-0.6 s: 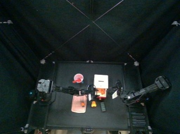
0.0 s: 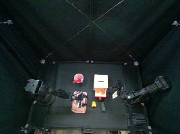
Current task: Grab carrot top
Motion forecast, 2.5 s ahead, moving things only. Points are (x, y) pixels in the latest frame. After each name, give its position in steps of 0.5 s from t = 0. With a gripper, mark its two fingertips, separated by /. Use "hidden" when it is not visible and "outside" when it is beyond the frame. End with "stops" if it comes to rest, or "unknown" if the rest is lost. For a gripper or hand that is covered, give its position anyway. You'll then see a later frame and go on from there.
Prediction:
robot's left gripper: (90, 98)/(89, 105) (86, 104)/(84, 111) (86, 104)/(84, 110) (86, 103)/(84, 109) (84, 103)/(82, 109) (84, 103)/(81, 109)

